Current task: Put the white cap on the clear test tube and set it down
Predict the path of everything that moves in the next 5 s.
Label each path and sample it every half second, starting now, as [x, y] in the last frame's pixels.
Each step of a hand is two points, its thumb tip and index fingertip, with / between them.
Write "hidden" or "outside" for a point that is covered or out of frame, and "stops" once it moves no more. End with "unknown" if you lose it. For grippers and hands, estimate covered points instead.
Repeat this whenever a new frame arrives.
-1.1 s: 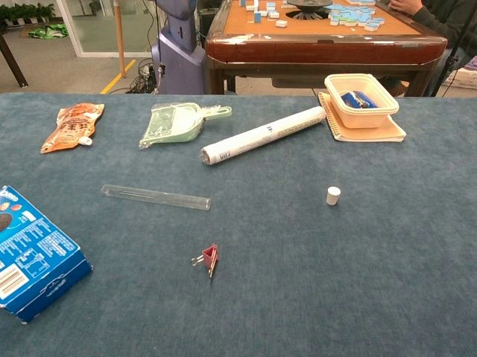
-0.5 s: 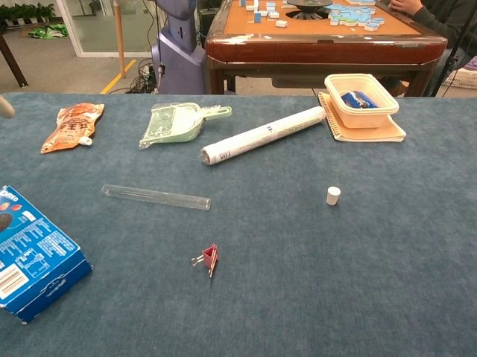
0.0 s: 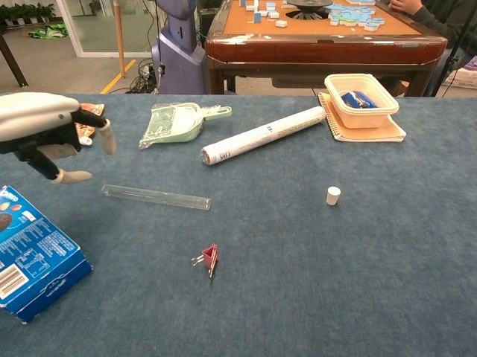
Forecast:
clear test tube: [157, 197] [157, 197] [157, 197] [156, 196] [148, 181] [128, 153] [116, 157] [114, 162] [115, 165] [115, 164] [123, 150]
white cap: [333, 196] [333, 196] [333, 196] [333, 196] [333, 196] [333, 196] [333, 196] [333, 196] [333, 196] [333, 191] [331, 149]
left robot hand: [91, 176]/[111, 153] [134, 190]/[146, 174] [154, 202]/[161, 189] [159, 203]/[162, 191] [152, 190]/[154, 176] [130, 164]/[132, 147] [117, 168]/[120, 152] [116, 173]/[117, 156] [117, 176]/[119, 159] [117, 174]/[119, 158] [126, 160]/[127, 145]
right robot hand: outside outside outside outside outside [409, 145]/[393, 130] [360, 177]/[347, 162] [342, 195]/[330, 181] [336, 199]/[326, 186] [334, 196]/[328, 185] [332, 152]/[327, 142]

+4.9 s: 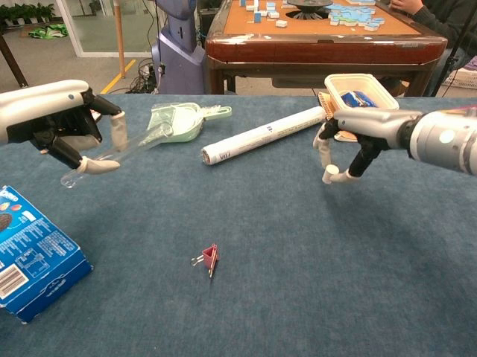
clear test tube: [117, 155] [155, 138] [187, 130] [196, 121] [200, 116] [201, 112] [198, 109] [196, 109] [182, 138] [181, 178] [197, 198]
white cap: [330, 174] [316, 75] [284, 46] [263, 55] [252, 59] [244, 59] [244, 58] [250, 65] [244, 117] [243, 179] [255, 205]
left robot hand: [119, 165]/[121, 150] [157, 147]/[158, 134] [189, 139]/[188, 128] [198, 130]/[196, 118] [203, 125]/[201, 113] [204, 120]/[202, 109] [201, 117]/[199, 106] [200, 117]/[199, 105] [187, 145]/[188, 132] [188, 186]/[189, 173] [203, 205]/[207, 189]
right robot hand: [331, 178]/[326, 167] [318, 80]/[313, 68] [287, 50]/[280, 38] [266, 59]/[259, 47] [254, 63]/[248, 51] [245, 63]/[240, 51] [241, 65]/[238, 51] [240, 81]/[217, 45] [280, 57]/[252, 11] [344, 44]/[321, 0] [376, 52]/[359, 0]

